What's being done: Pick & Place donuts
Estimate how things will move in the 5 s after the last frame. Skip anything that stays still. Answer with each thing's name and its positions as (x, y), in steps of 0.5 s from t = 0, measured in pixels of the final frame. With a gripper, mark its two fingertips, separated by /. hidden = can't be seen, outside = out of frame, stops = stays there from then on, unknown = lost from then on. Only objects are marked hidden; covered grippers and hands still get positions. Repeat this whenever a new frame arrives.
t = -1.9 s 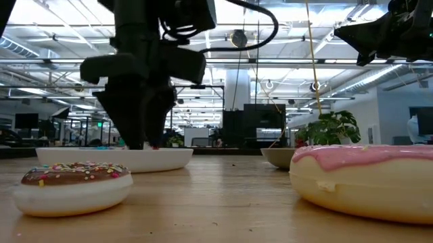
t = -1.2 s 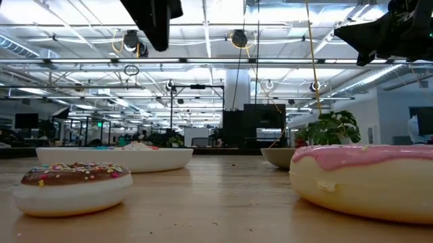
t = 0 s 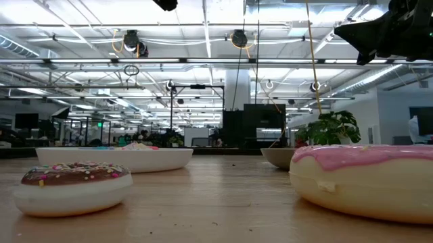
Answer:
small chocolate donut with sprinkles: (73, 189) (73, 189) (73, 189) (73, 189) (73, 189) (73, 189) (77, 164) (81, 139) (85, 113) (124, 25) (113, 110)
robot's left gripper: (170, 12)/(170, 11) (173, 14)/(173, 13) (174, 54)/(173, 53) (190, 29)/(184, 18) (150, 84)/(93, 59) (132, 148)/(36, 144) (125, 178)/(29, 192) (121, 179)/(46, 189) (102, 130)/(77, 126) (131, 43)/(123, 39) (116, 117)/(108, 119)
robot's right gripper: (339, 34)/(339, 34) (338, 40)/(338, 40) (338, 45)/(338, 45) (338, 46)/(338, 46) stops

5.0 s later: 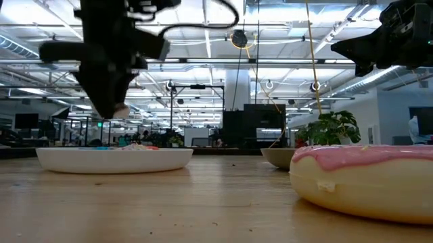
small chocolate donut with sprinkles: (113, 110) (119, 138) (114, 148) (110, 154) stops
robot's left gripper: (116, 117)/(108, 119) (120, 142)/(113, 144) (118, 146)/(104, 152) (123, 124)/(105, 132) (91, 68)/(82, 65) (105, 12)/(105, 11) (114, 41)/(114, 41) (101, 44)/(101, 44) (106, 61)/(107, 61) stops
robot's right gripper: (337, 50)/(337, 50) (337, 49)/(337, 49) (337, 49)/(337, 49) (337, 49)/(337, 49) (337, 50)/(337, 50) (337, 51)/(337, 51) (337, 50)/(337, 50) (341, 45)/(341, 45) (329, 25)/(329, 25) outside outside

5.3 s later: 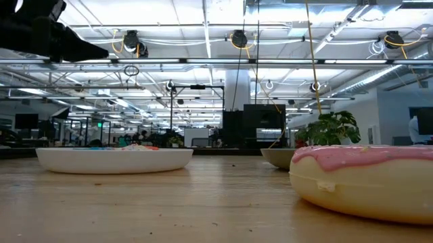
blue frosted donut: hidden hidden hidden hidden hidden hidden hidden hidden (387, 107) (355, 134) (348, 145)
robot's left gripper: (110, 54)/(110, 54) (111, 46)/(111, 46) (110, 33)/(110, 33) (108, 28)/(108, 28) (109, 32)/(108, 32) stops
robot's right gripper: outside outside outside outside outside outside outside outside (365, 97)/(365, 98) (351, 136)/(351, 136) (347, 133)/(345, 136)

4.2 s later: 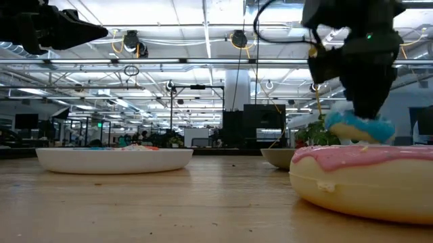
blue frosted donut: (359, 128) (352, 139) (345, 150) (342, 154) stops
robot's right gripper: (356, 116)/(356, 116) (345, 135)/(344, 136) (348, 124)/(345, 127) (356, 76)/(349, 89) outside (390, 78)/(388, 80) outside outside outside outside outside

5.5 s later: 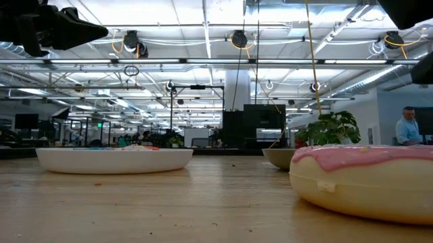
blue frosted donut: (342, 154) (342, 154) (342, 154) (342, 154) (342, 154) (342, 154) (342, 154) (342, 154) (342, 154) (366, 146) hidden
dark donut with white drizzle: hidden hidden hidden hidden (400, 61) (354, 94) (309, 127) (290, 138) (293, 132) (308, 151) (315, 144)
beige plate: (342, 160) (342, 160) (342, 160) (342, 160) (342, 160) (342, 160) (342, 160) (342, 160) (342, 160) (351, 159) (358, 162)
robot's right gripper: outside outside outside outside (359, 62)/(358, 62) (284, 79)/(284, 80) (291, 129)/(291, 129) (294, 134)/(294, 134) (293, 125)/(293, 125) (308, 142)/(308, 142) (313, 138)/(313, 140)

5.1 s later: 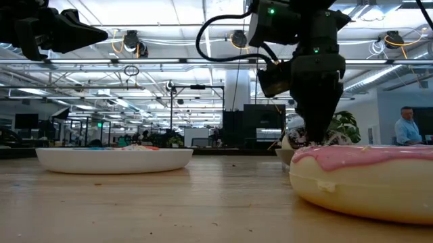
pink frosted donut: (379, 184) (379, 184) (379, 184) (379, 184) (379, 184) (379, 184) (379, 184) (379, 184) (379, 184) (364, 177) (355, 105)
robot's right gripper: (313, 133)/(313, 136) (326, 114)/(324, 118) (307, 30)/(300, 46) (309, 1)/(308, 3) (309, 42)/(309, 42) (308, 43)/(304, 47) (312, 51)/(309, 54) (344, 92)/(302, 117) (358, 157)/(312, 160) (350, 170)/(325, 171) (337, 101)/(335, 102)

